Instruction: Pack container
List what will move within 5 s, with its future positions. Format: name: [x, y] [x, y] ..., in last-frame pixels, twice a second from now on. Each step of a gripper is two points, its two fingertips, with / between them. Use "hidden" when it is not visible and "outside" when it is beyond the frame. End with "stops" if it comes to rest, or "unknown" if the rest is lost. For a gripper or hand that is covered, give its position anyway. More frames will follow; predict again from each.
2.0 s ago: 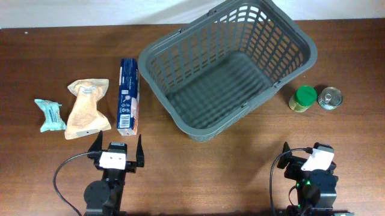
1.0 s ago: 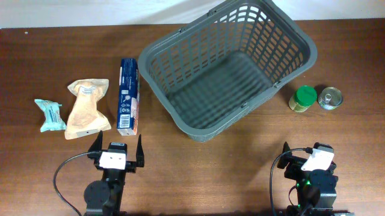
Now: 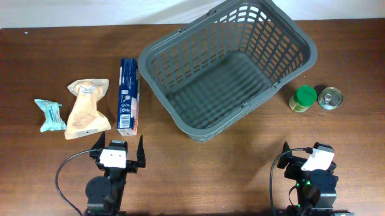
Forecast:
grey plastic basket: [227, 68] [227, 68] [227, 68] [227, 68] [227, 68] [227, 68] [227, 68] [227, 68] [226, 65] [221, 51] [221, 49]
robot's left gripper: [107, 133]/[139, 137] [107, 125]/[140, 128] [80, 66]/[120, 69] [80, 54]/[121, 58] [134, 75]/[135, 75] [178, 109]/[178, 109] [211, 143]/[211, 143] [213, 153]/[213, 153] [209, 140]/[209, 140] [181, 108]/[181, 108] [171, 100]/[171, 100]
robot's right gripper: [289, 144]/[319, 151] [287, 128]/[318, 130] [296, 115]/[332, 117] [308, 57]/[348, 61] [315, 55]/[316, 55] [308, 54]/[308, 54] [295, 51]/[295, 51] [291, 55]/[291, 55] [287, 59]/[287, 59] [287, 60]/[287, 60] [284, 52]/[284, 52]

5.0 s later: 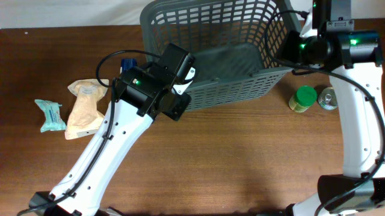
grey plastic basket: [221, 49] [227, 46] [228, 46] [228, 47] [227, 47] [218, 47] stops
long blue tissue pack: [128, 97] [128, 97] [128, 97] [128, 97] [128, 97] [128, 97] [128, 97] [128, 97] [113, 67] [94, 30] [182, 16]
robot's left gripper: [171, 100]/[171, 100] [170, 91]/[170, 91] [148, 87]/[153, 89] [87, 81]/[99, 82] [91, 86]/[103, 88] [95, 89]/[106, 92] [88, 86]/[112, 88] [106, 93]/[135, 95] [125, 107]/[138, 108] [92, 32]/[97, 33] outside/[188, 2]
robot's right gripper: [284, 52]/[284, 52] [281, 66]/[281, 66] [315, 33]/[315, 33] [338, 36]/[338, 36] [306, 31]/[307, 31] [296, 29]/[296, 29] [367, 40]/[367, 40] outside stops

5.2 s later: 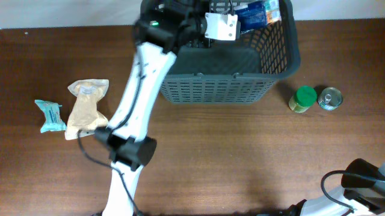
long blue tissue pack: [245, 17] [232, 31] [218, 53] stops
tan pouch: [88, 109] [88, 109] [88, 109] [88, 109] [88, 109] [88, 109] [87, 108] [91, 83] [130, 17] [197, 43] [240, 69]
robot's left gripper: [217, 20]/[217, 26] [212, 26]/[212, 36] outside/[188, 26] [49, 55]/[83, 60] [70, 100]/[96, 98] [70, 109]/[97, 103] [79, 112]/[100, 109] [78, 92]/[78, 92] outside [228, 40]/[228, 40] [228, 58]/[232, 82]

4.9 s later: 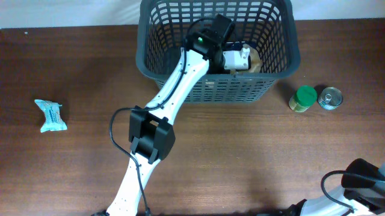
tan pouch: [247, 61] [234, 77] [232, 79] stops
small teal packet: [51, 116] [51, 116] [51, 116] [51, 116] [52, 115] [52, 116] [52, 105] [74, 32] [225, 18] [210, 59] [189, 73]
robot's left gripper: [227, 66]/[227, 70] [188, 12]/[209, 40] [56, 43]/[90, 50] [45, 117]/[71, 106] [47, 120]/[69, 111] [48, 120]/[61, 116] [58, 123]/[58, 123] [69, 25]/[70, 25] [212, 16]/[212, 17] [201, 71]/[201, 72] [184, 38]/[203, 61]

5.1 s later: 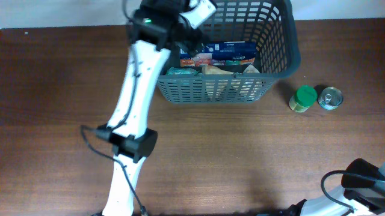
robot's left gripper: [178, 15]/[202, 39] [44, 8]/[87, 16] [56, 74]/[87, 71] [58, 77]/[89, 74] stops
robot's right gripper: outside outside [354, 78]/[376, 98] [327, 80]/[350, 95] [322, 89]/[341, 106] [327, 95]/[345, 113] [338, 78]/[359, 94] [329, 90]/[350, 106] [323, 97]/[343, 112] [323, 95]/[343, 109] [321, 95]/[341, 109]

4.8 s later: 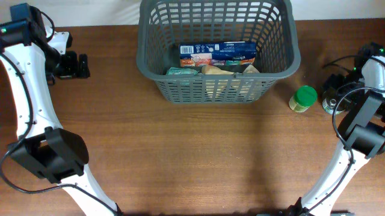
small tin can: [334, 103] [333, 103] [333, 103] [334, 103] [334, 103] [340, 98] hidden hidden [244, 62] [239, 64] [240, 64]
robot's right gripper: [323, 95]/[343, 109] [321, 96]/[341, 109] [323, 99]/[344, 112] [324, 99]/[343, 111] [326, 100]/[340, 110] [327, 102]/[341, 112] [341, 15]/[366, 23] [235, 46]/[254, 45] [235, 53]/[264, 50] [360, 24]/outside [306, 85]/[332, 96]

